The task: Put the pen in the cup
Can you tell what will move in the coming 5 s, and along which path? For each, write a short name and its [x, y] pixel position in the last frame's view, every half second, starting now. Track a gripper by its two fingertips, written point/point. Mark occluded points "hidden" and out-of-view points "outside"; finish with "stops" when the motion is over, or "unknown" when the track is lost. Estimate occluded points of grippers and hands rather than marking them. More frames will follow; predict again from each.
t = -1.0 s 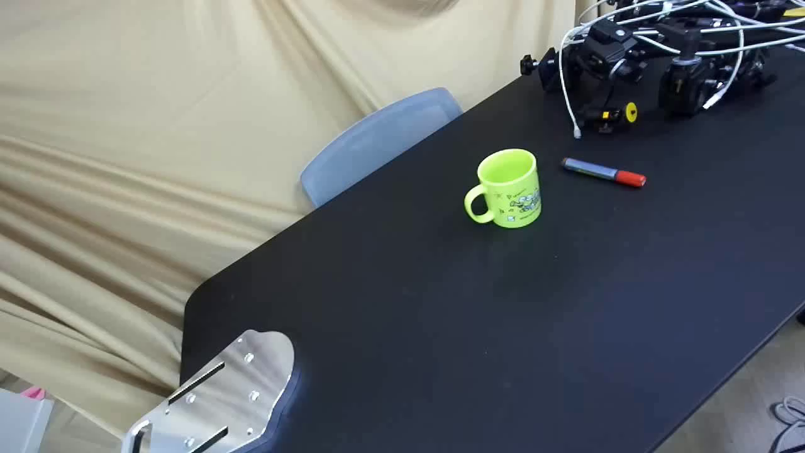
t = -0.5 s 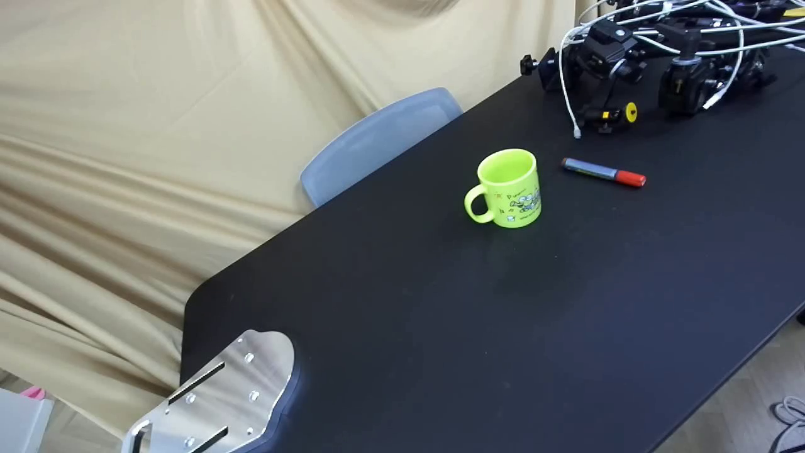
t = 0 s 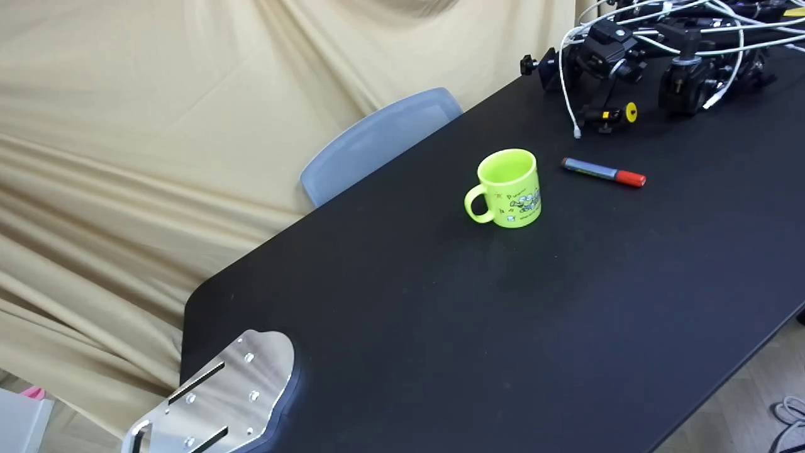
black two-finger robot gripper: outside outside outside [594, 47]/[611, 24] [577, 81]/[599, 55] [555, 134]/[583, 101] [556, 154]/[586, 120] [571, 164]/[600, 129] [593, 174]/[618, 140] [605, 178]/[624, 149] [613, 176]/[618, 165]

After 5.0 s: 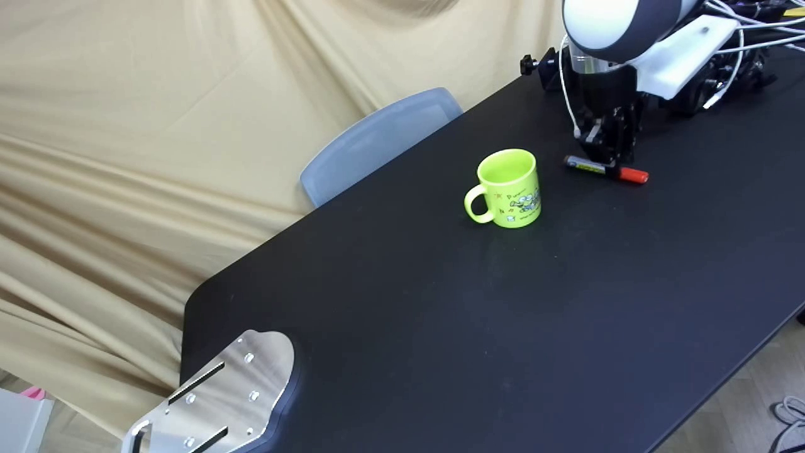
marker pen with red cap: [606, 170] [607, 166] [601, 148] [593, 98] [577, 68] [554, 80] [543, 99] [543, 109] [542, 125] [540, 138] [529, 157]
black two-finger robot gripper: [613, 176]/[618, 165] [613, 172]/[617, 162] [608, 155]/[611, 145] [600, 102]/[605, 92] [583, 70]/[588, 61] [559, 80]/[564, 72] [546, 99]/[552, 91] [545, 109]/[552, 100] [543, 123]/[550, 115] [541, 135]/[549, 127] [535, 143]/[548, 129]

